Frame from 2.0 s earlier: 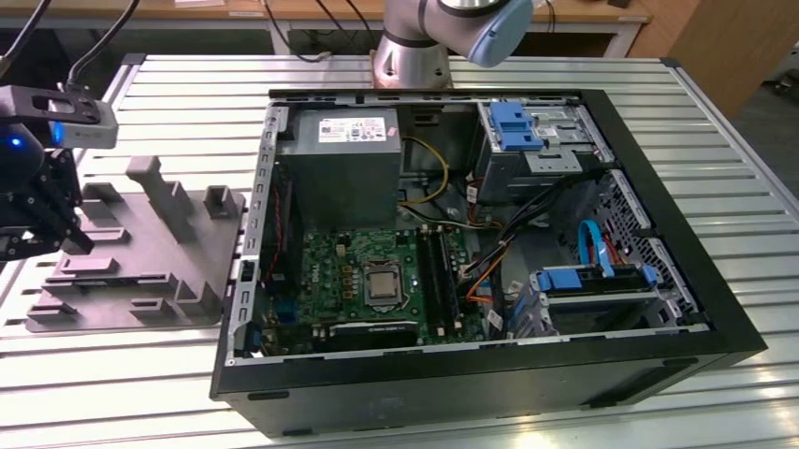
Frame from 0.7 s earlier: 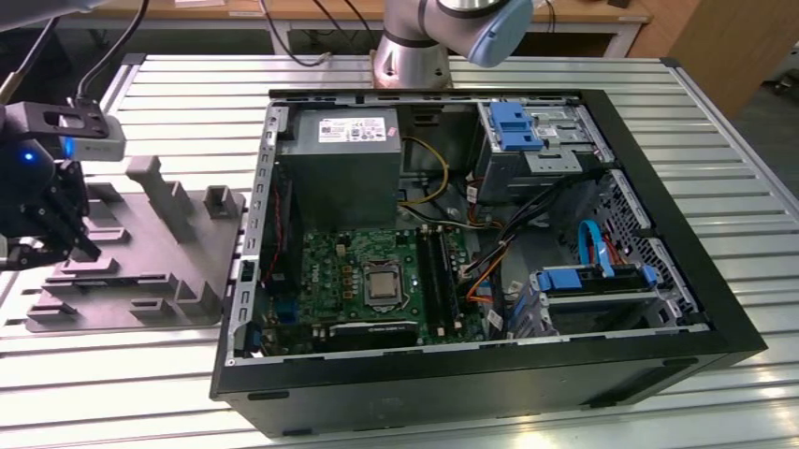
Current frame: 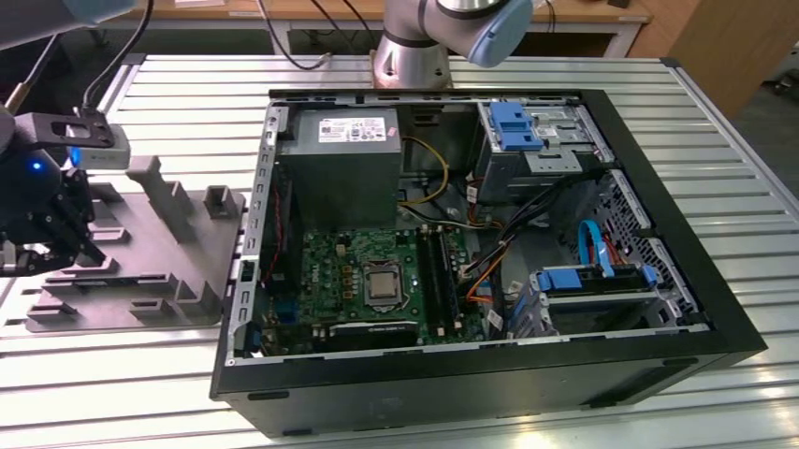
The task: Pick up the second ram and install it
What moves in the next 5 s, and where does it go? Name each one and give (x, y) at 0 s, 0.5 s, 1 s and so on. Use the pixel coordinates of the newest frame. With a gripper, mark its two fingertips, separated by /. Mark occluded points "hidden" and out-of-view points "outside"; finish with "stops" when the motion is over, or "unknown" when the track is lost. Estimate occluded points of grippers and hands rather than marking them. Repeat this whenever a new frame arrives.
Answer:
gripper: (104, 278)/(104, 278) (106, 280)/(106, 281) (106, 282)/(106, 282) (107, 284)/(106, 284) (108, 286)/(108, 286) (108, 286)/(108, 287) (107, 288)/(107, 288) (107, 288)/(107, 288) (109, 284)/(106, 292) (111, 281)/(105, 296) (114, 283)/(108, 299)

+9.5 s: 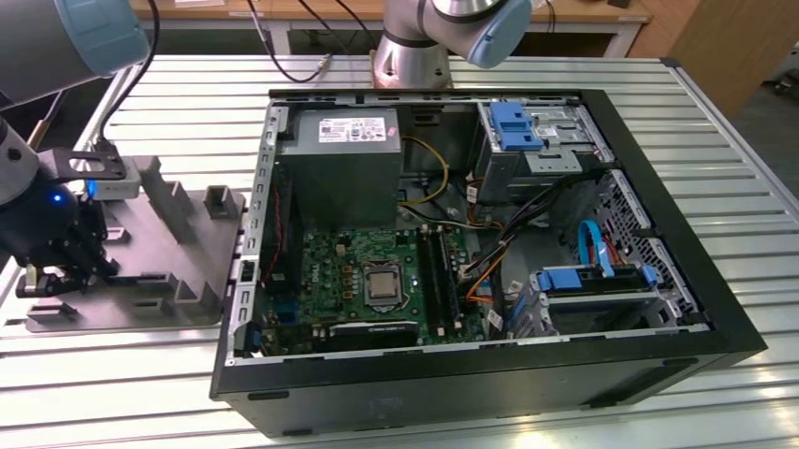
RAM stick: (107, 283) (107, 283) (107, 283) (107, 283) (107, 283) (107, 283) (107, 283) (105, 282) (103, 281) (99, 277) (91, 267)
gripper: (117, 289)/(114, 298) (117, 289)/(114, 298) (117, 290)/(114, 298) (116, 293)/(115, 295) (116, 293)/(115, 295) (115, 294)/(115, 295) (115, 294)/(114, 295) (112, 292)/(112, 293) (112, 292)/(112, 293) (107, 287)/(106, 288) (97, 279)/(97, 280)

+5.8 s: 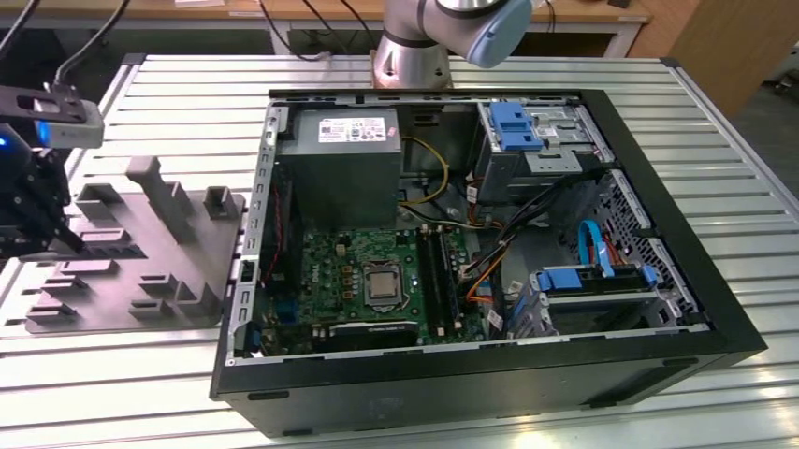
RAM stick: (79, 252) (64, 239) (51, 228) (37, 215) (25, 204) (24, 202) (22, 201) (21, 199) (20, 197) (27, 195) (21, 188)
gripper: (81, 265)/(80, 266) (68, 254)/(67, 255) (54, 241)/(53, 243) (38, 229)/(38, 230) (24, 216)/(23, 217) (20, 213)/(19, 214) (20, 213)/(20, 214) (20, 212)/(20, 214) (24, 212)/(23, 213) (34, 211)/(33, 213) (25, 204)/(24, 205)

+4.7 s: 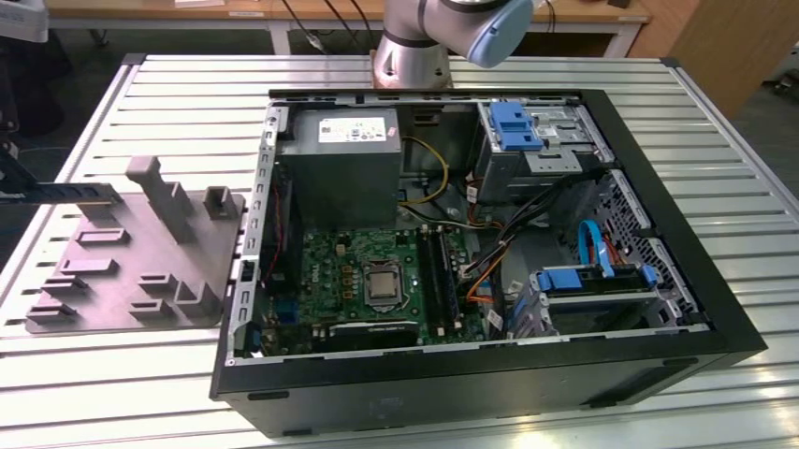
RAM stick: (30, 195) (15, 184) (6, 177) (8, 177) (18, 177) (36, 176) (57, 175) (77, 174) (94, 174) (101, 172) (106, 169)
gripper: (31, 209)/(31, 211) (20, 199)/(19, 201) (14, 193)/(13, 195) (14, 193)/(13, 194) (24, 193)/(24, 194) (42, 192)/(41, 193) (63, 190)/(62, 192) (85, 189)/(84, 190) (104, 188)/(104, 189) (104, 185)/(103, 186) (109, 184)/(109, 185)

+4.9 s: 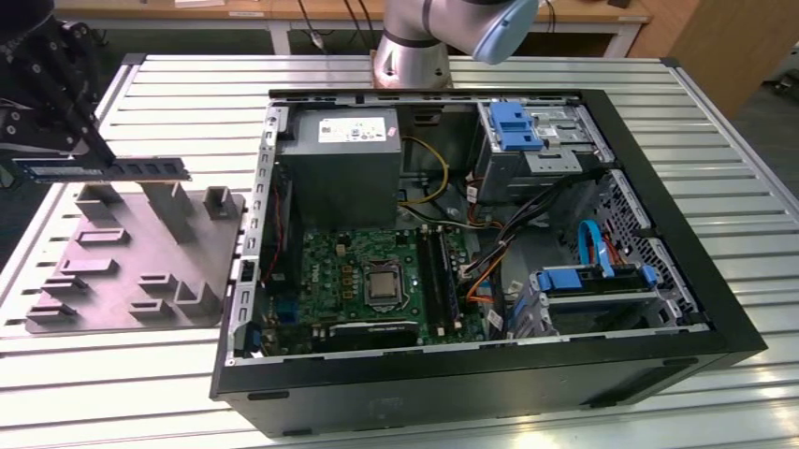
RAM stick: (101, 170) (123, 169) (149, 168) (176, 167) (202, 166) (227, 166) (253, 165) (279, 164) (305, 164) (332, 163) (358, 162)
gripper: (106, 184)/(105, 185) (125, 183)/(124, 184) (150, 182)/(150, 183) (177, 180)/(177, 181) (204, 179)/(203, 180) (230, 177)/(229, 178) (256, 175)/(255, 177) (281, 174)/(281, 175) (307, 173)/(307, 174) (332, 171)/(332, 172) (357, 170)/(357, 171)

